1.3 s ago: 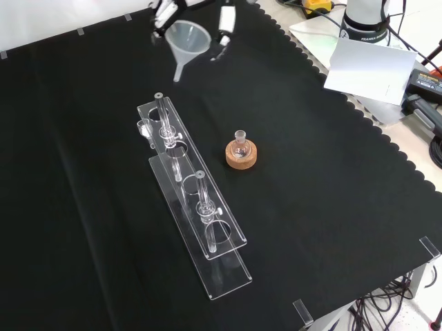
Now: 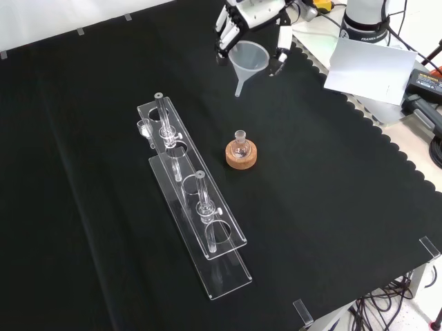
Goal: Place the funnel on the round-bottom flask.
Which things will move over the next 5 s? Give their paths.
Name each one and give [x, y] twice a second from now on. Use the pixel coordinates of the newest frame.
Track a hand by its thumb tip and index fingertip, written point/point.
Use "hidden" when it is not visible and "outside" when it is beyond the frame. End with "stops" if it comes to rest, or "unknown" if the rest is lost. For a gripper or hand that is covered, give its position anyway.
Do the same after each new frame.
translucent plastic funnel: [247, 63] [249, 82] [247, 94] [244, 99] [242, 103] [239, 103] [237, 101] [237, 102] [239, 103] [242, 108] [243, 111]
white five-fingered robot hand: [271, 74]/[222, 63] [274, 91]/[224, 81] [271, 101]/[222, 95] [267, 106]/[219, 100] [265, 110]/[217, 104] [262, 110]/[215, 104] [260, 108]/[212, 103] [261, 109]/[212, 104] [263, 109]/[214, 105] [265, 114]/[217, 109] [267, 117]/[218, 114]

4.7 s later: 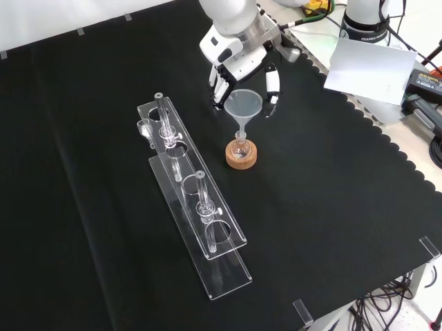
translucent plastic funnel: [243, 110] [243, 112] [244, 114] [241, 117] [241, 118] [241, 118] [241, 119] stops
white five-fingered robot hand: [267, 116]/[218, 112] [267, 119]/[218, 116] [267, 121]/[219, 118] [264, 123]/[216, 119] [263, 123]/[216, 120] [264, 124]/[216, 121] [265, 124]/[216, 123] [264, 125]/[215, 125] [265, 126]/[214, 128] [268, 126]/[211, 130] [272, 120]/[208, 120]

